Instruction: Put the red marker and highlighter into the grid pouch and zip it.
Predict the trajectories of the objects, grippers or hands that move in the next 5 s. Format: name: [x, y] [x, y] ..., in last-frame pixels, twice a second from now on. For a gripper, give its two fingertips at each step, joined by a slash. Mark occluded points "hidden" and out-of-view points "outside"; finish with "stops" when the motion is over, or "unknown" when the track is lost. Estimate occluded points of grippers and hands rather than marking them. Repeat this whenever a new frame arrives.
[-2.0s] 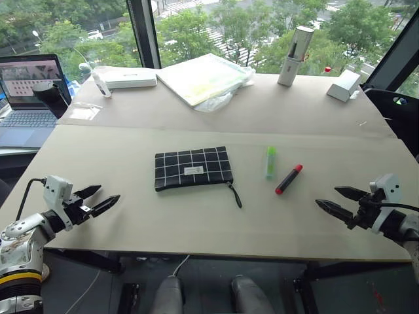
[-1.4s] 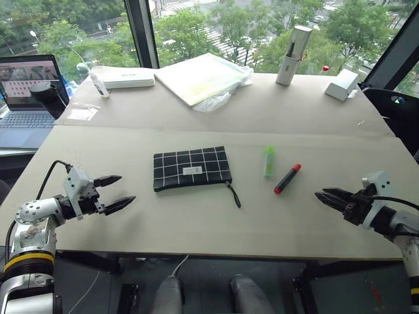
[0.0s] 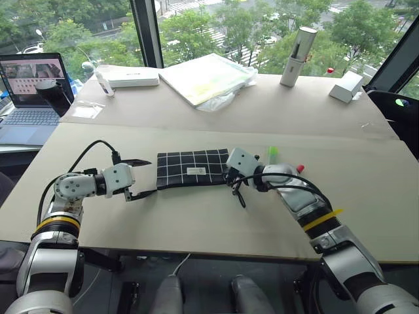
black grid zipper pouch: [194, 169] [195, 168] [196, 165] [196, 162] [202, 144] [202, 148] [203, 148] [207, 149] [209, 148] stops
left gripper: [152, 163]/[158, 190] [166, 161]/[172, 187] [172, 169]/[174, 181] [175, 173]/[176, 175] [179, 157]/[180, 160] [181, 164]/[182, 166] [183, 164]/[183, 166] [188, 162]/[188, 165] [192, 161]/[192, 164] stops
right gripper: [225, 172]/[224, 175] [226, 172]/[224, 175] [230, 162]/[225, 167] [237, 145]/[227, 153] [249, 163]/[236, 173] [243, 155]/[230, 164] [234, 160]/[232, 162] [209, 164]/[207, 166] [197, 158]/[192, 166] [255, 165]/[246, 168] [301, 173]/[289, 171]

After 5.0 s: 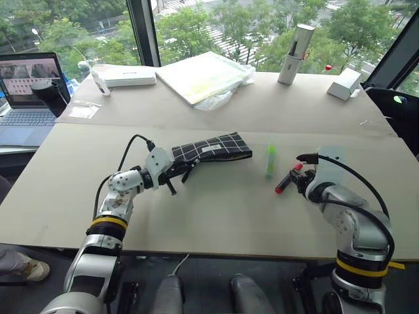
red-capped black marker: [289, 179] [287, 178] [287, 179] [287, 179] [287, 179] [287, 179] hidden hidden [297, 164] [251, 157] [258, 158]
right gripper: [301, 173]/[289, 171] [294, 175]/[280, 175] [291, 177]/[283, 176] [295, 172]/[284, 171] [300, 168]/[285, 166] [299, 169]/[283, 167] [293, 180]/[278, 179] [291, 182]/[285, 182] [300, 168]/[295, 169] [257, 155]/[254, 162] [265, 154]/[262, 163]

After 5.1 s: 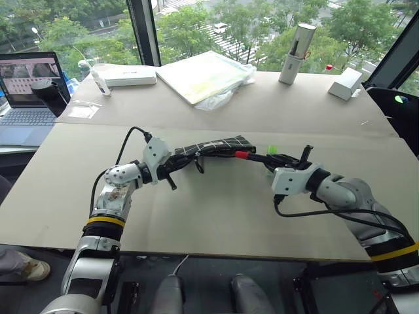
green highlighter: [270, 162] [270, 162] [270, 162] [270, 162] [271, 158] [277, 139] [282, 120] [258, 150] [251, 161] [235, 160] [231, 162]
right gripper: [266, 154]/[264, 163] [245, 148]/[243, 157] [232, 138]/[227, 153] [258, 136]/[247, 154] [279, 158]/[263, 160] [286, 141]/[273, 147] [294, 124]/[283, 134] [272, 149]/[267, 160] [265, 157]/[262, 169] [247, 153]/[244, 166] [243, 141]/[237, 163]

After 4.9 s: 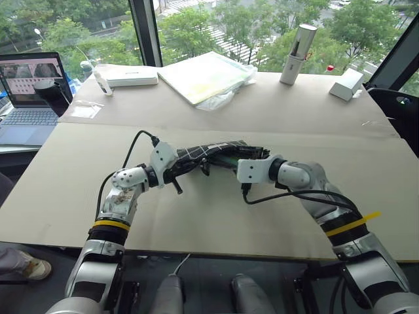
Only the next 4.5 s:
black grid zipper pouch: [216, 154] [219, 154] [221, 156] [221, 155] [221, 155] [222, 156] [224, 157] [225, 159] [235, 171] [234, 173]
left gripper: [200, 159]/[201, 162] [201, 159]/[202, 162] [201, 159]/[202, 162] [202, 159]/[202, 162] [202, 159]/[203, 162] [201, 164]/[202, 166] [202, 164]/[203, 167] [203, 165]/[203, 168] [214, 171]/[216, 179] [217, 167]/[225, 187]
right gripper: [232, 148]/[230, 169] [249, 141]/[236, 161] [213, 177]/[199, 186] [207, 165]/[200, 175] [205, 167]/[203, 171] [246, 174]/[244, 177] [283, 173]/[277, 177] [303, 172]/[283, 183] [314, 184]/[297, 198] [316, 185]/[299, 199]

